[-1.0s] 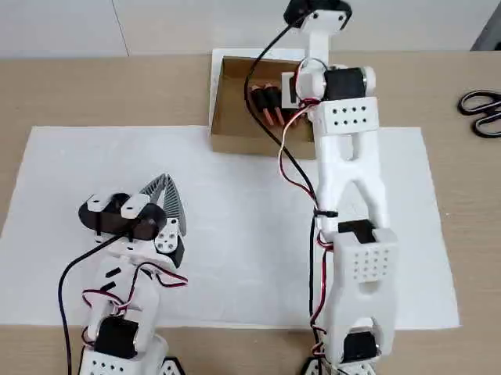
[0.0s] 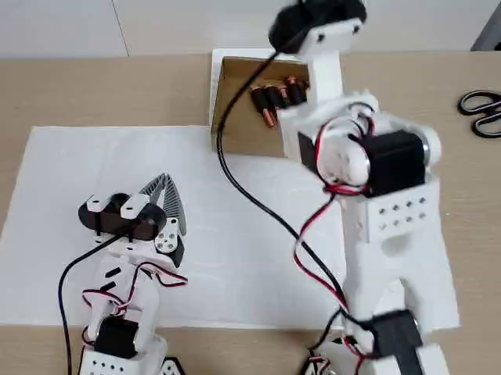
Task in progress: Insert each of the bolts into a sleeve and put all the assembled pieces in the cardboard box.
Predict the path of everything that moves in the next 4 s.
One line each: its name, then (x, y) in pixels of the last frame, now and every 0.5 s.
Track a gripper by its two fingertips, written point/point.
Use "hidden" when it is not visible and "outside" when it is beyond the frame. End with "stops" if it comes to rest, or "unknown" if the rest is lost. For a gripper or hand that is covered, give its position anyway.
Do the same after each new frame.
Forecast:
left gripper: (164, 174)/(168, 175) (165, 185)/(170, 185) (168, 207)/(173, 206) (170, 221)/(174, 220) stops
right gripper: (296, 117)/(327, 112) (301, 160)/(329, 153) (307, 209)/(331, 202) (310, 230)/(332, 223) stops

